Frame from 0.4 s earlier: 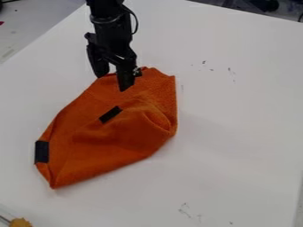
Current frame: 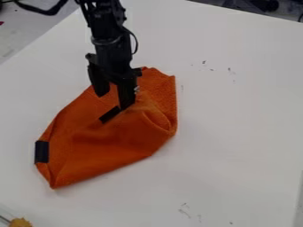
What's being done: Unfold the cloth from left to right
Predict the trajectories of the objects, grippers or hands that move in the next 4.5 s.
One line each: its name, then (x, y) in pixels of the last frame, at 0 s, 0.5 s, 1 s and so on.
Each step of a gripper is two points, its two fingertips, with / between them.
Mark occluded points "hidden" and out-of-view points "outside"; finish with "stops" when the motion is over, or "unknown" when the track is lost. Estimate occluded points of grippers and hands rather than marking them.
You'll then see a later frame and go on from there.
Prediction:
orange cloth: (108, 129) (108, 129) (108, 129) (108, 129) (108, 129) (108, 129) (109, 129) (112, 132) (115, 136) (118, 140)
black robot gripper: (101, 96)/(125, 109) (108, 98)/(124, 107) (115, 100)/(123, 104) (120, 104)/(128, 108) (109, 107)/(129, 117) (109, 112)/(126, 121) (114, 117)/(120, 120) (125, 128)/(130, 130) (142, 145)/(148, 147) (160, 162)/(165, 165)

